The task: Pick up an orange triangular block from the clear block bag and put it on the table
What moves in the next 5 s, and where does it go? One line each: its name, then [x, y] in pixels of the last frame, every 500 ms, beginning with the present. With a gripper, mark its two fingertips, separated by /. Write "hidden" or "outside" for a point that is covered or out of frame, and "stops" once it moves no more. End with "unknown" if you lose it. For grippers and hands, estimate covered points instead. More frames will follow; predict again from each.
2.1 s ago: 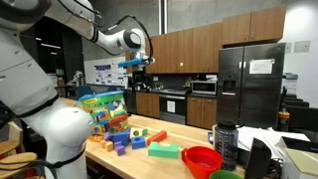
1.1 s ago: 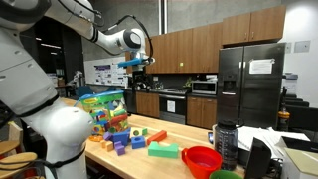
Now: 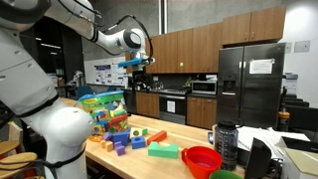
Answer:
gripper: [148, 94]/[135, 95] [154, 84]/[142, 86] [151, 73]/[139, 75] [140, 79]/[129, 80] [140, 82]/[128, 83] [140, 84]/[128, 85] [136, 77]/[124, 77] [120, 79]/[108, 77] [112, 92]/[100, 89] stops

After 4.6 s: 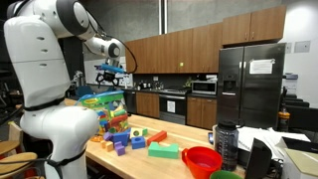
gripper: [112, 91]/[100, 89] [114, 91]/[102, 89] [112, 93]/[100, 91] [111, 97]/[99, 97] [114, 101]/[103, 103] [114, 102]/[102, 103] [114, 102]/[102, 103] [114, 102]/[102, 103] [113, 104]/[102, 105] [108, 109]/[97, 111] [109, 110]/[98, 113]

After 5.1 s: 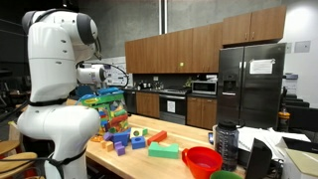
orange triangular block: [113, 107] [114, 108] [114, 107] [115, 106] [116, 102] [118, 98] [119, 91] [117, 105] [120, 108] stops
gripper: [110, 110]/[99, 114] [111, 111]/[103, 114] [110, 112]/[106, 114] [111, 110]/[108, 112] [115, 105]/[112, 106] [121, 95]/[118, 96] [122, 90]/[119, 91] [127, 80]/[124, 81] [131, 75]/[128, 77] [129, 78]/[123, 80] [119, 86]/[109, 88]

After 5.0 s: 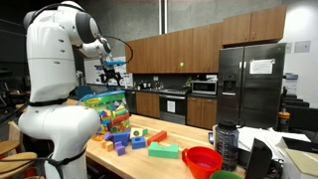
gripper: [119, 86]/[109, 88] [117, 88]/[107, 90] [107, 98]/[95, 99] [112, 103]/[101, 105] [113, 106]/[102, 109] [115, 106]/[104, 111] [116, 107]/[106, 112] [115, 108]/[104, 114] [114, 111]/[105, 115] [112, 112]/[107, 115] [114, 110]/[110, 113]

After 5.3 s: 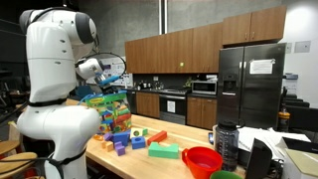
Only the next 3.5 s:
orange triangular block: [117, 103] [122, 91] [128, 80] [135, 76] [127, 89] [118, 103] [119, 110] [127, 126]
gripper: [118, 104]/[114, 106] [125, 90]/[121, 92] [131, 78]/[128, 80] [140, 73]/[136, 75] [132, 91]/[126, 94] [122, 100]/[114, 103] stops

